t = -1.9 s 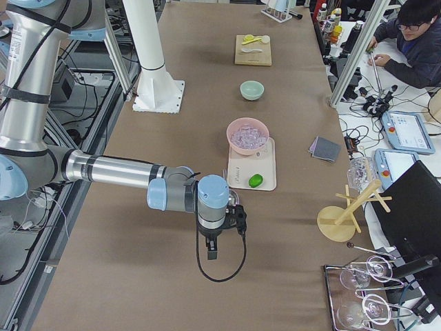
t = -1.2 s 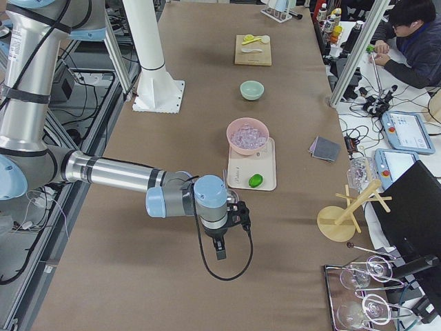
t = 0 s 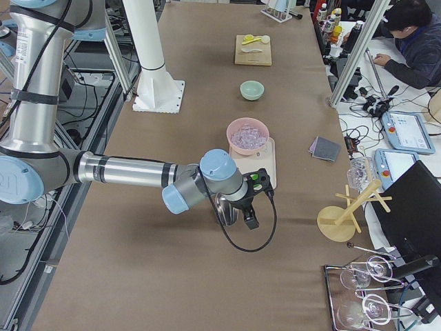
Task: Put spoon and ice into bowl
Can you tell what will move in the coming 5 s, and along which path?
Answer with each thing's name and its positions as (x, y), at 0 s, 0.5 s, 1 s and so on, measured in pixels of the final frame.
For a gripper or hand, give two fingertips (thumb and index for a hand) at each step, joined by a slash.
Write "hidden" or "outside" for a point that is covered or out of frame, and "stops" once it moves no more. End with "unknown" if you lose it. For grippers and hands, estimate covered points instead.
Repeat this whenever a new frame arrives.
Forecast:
white spoon: (252, 50) (252, 50) (252, 50) (252, 50) (252, 50) (252, 50) (252, 56) (253, 63) (253, 70) (255, 81) (256, 88)
hand on the right: (376, 56)/(373, 60) (376, 54)/(373, 56) (377, 53)/(373, 54) (378, 53)/(373, 53) (381, 51)/(376, 52) (384, 49)/(379, 51) (384, 50)/(379, 52) (383, 51)/(377, 53) (381, 51)/(376, 54) (382, 51)/(376, 52) (383, 50)/(378, 51)
robot's left gripper: outside (263, 3)/(260, 7) (260, 22)/(258, 27) (259, 35)/(259, 41) (257, 43)/(257, 48) (256, 48)/(256, 52) (256, 50)/(256, 51) (260, 51)/(261, 51) (260, 66)/(261, 66) (259, 79)/(260, 79) (253, 81)/(257, 83)
robot's right gripper: (251, 197)/(257, 219) (251, 157)/(252, 178) (252, 140)/(250, 157) (254, 131)/(252, 147) (254, 131)/(252, 146) (254, 131)/(251, 146) (254, 131)/(251, 146) (254, 130)/(250, 145) (253, 127)/(248, 142) stops

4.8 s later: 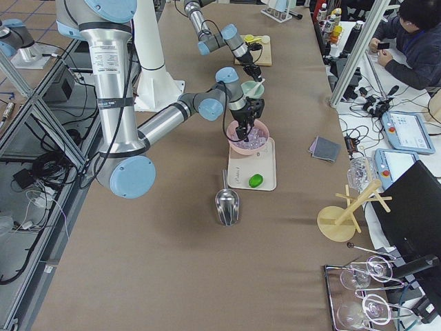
clear ice cube: (262, 142) (262, 142) (262, 142) (262, 142) (262, 142) (262, 142) (262, 130) (262, 118) (256, 107) (249, 99) (249, 96)
robot's left gripper: (257, 81)/(260, 81) (246, 75)/(249, 78) (249, 49)/(248, 55) (252, 39)/(249, 46) (251, 39)/(249, 46) (251, 39)/(249, 46) (251, 40)/(249, 46) (255, 32)/(251, 38) (262, 8)/(257, 16) outside/(255, 1) outside/(252, 1)
robot's right gripper: (252, 127)/(247, 141) (253, 125)/(248, 139) (251, 128)/(248, 141) (259, 132)/(258, 141) (264, 135)/(264, 142) (264, 138)/(264, 145) (265, 134)/(265, 139) (267, 117)/(266, 122) (256, 102)/(254, 107) (251, 91)/(248, 95) (251, 83)/(248, 89)

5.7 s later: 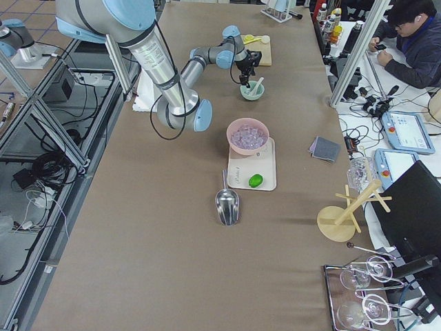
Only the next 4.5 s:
robot's left gripper: outside/(248, 2) outside outside outside outside stops
robot's right gripper: (254, 77)/(249, 88) (262, 89)/(259, 102) (263, 119)/(265, 134) (237, 164)/(242, 182) (203, 196)/(204, 218) (196, 206)/(195, 229) (200, 202)/(200, 226) stops

